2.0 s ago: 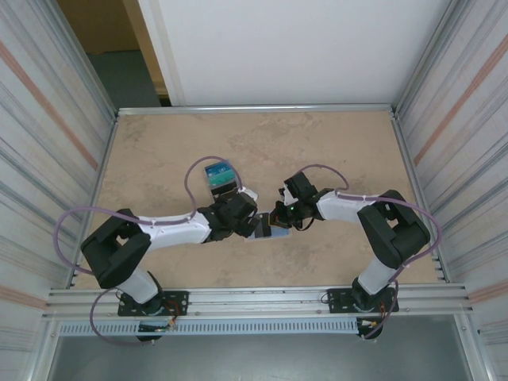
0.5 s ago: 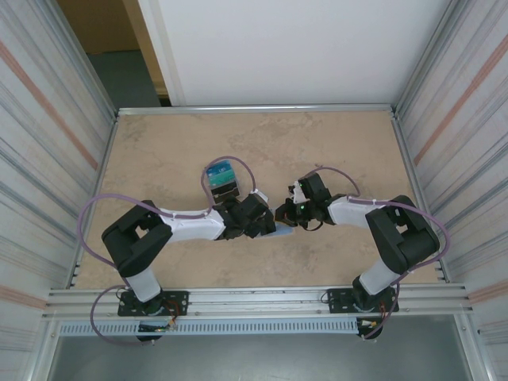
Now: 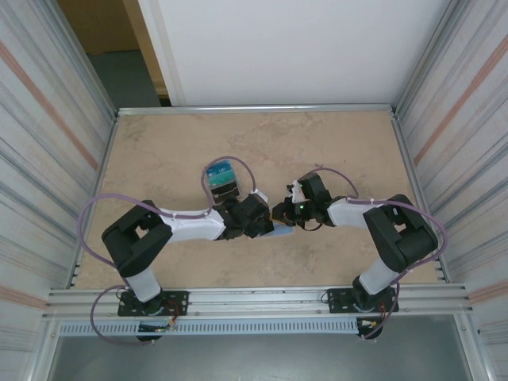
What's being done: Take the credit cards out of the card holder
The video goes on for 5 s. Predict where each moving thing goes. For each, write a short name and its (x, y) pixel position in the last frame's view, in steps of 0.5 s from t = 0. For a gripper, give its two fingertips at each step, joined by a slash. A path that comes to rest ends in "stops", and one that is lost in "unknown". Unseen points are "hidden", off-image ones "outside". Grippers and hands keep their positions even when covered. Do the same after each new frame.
black credit card: (267, 222) (267, 222) (272, 220) (277, 217) (280, 216) (276, 220) stops
card holder with light blue sleeves: (268, 223) (268, 222) (274, 220) (279, 218) (282, 217) (278, 220) stops
robot's right gripper: (270, 215)/(272, 216) (267, 217)/(269, 218) (269, 217)/(270, 217) (279, 215)/(279, 215) (283, 210)/(283, 210) (277, 218)/(277, 218) (272, 219)/(278, 221) (270, 212)/(277, 214) (271, 213)/(279, 215) (276, 209)/(285, 210) (280, 218)/(286, 219)

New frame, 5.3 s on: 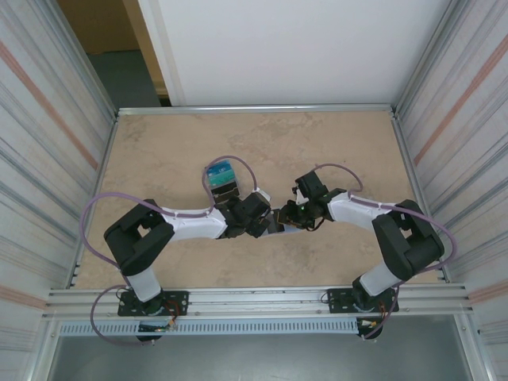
black credit card: (276, 221) (276, 221) (271, 221) (273, 220) (274, 218) (274, 216) (274, 216) (283, 213) (284, 210) (270, 206) (260, 203)
robot's left gripper: (240, 204)/(261, 220) (240, 204)/(261, 220) (239, 204)/(261, 220) (239, 204)/(261, 220) (239, 204)/(261, 220) (240, 203)/(261, 219) (240, 202)/(261, 219) (237, 202)/(258, 219) (231, 188)/(255, 205) (215, 172)/(236, 192) (238, 178)/(244, 202)
robot's right gripper: (280, 218)/(286, 220) (278, 220)/(283, 222) (278, 222)/(278, 222) (280, 220)/(280, 220) (284, 218)/(284, 218) (279, 213)/(281, 214) (276, 214)/(277, 214) (287, 211)/(288, 212) (289, 209)/(290, 209) (273, 201)/(274, 200) (265, 200)/(265, 199)

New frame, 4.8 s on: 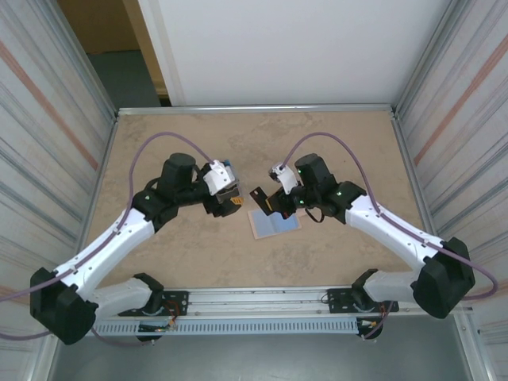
black credit card: (262, 201) (258, 205) (253, 203) (239, 187) (229, 174) (227, 180) (225, 186) stops
robot's left gripper: (229, 174)/(241, 199) (244, 188)/(245, 207) (252, 200)/(252, 200) (234, 182)/(234, 182) (220, 174)/(220, 175) (217, 182)/(218, 182) (217, 182)/(217, 182) (216, 183)/(219, 187) (209, 175)/(214, 180) (170, 180)/(188, 187) (167, 178)/(189, 184)
robot's right gripper: (267, 198)/(267, 198) (263, 202)/(263, 202) (260, 203)/(261, 202) (268, 194)/(289, 181) (272, 188)/(296, 180) (273, 188)/(297, 180) (273, 188)/(297, 180) (273, 188)/(297, 180) (276, 188)/(301, 181) (331, 186)/(359, 190) (347, 182)/(375, 188)

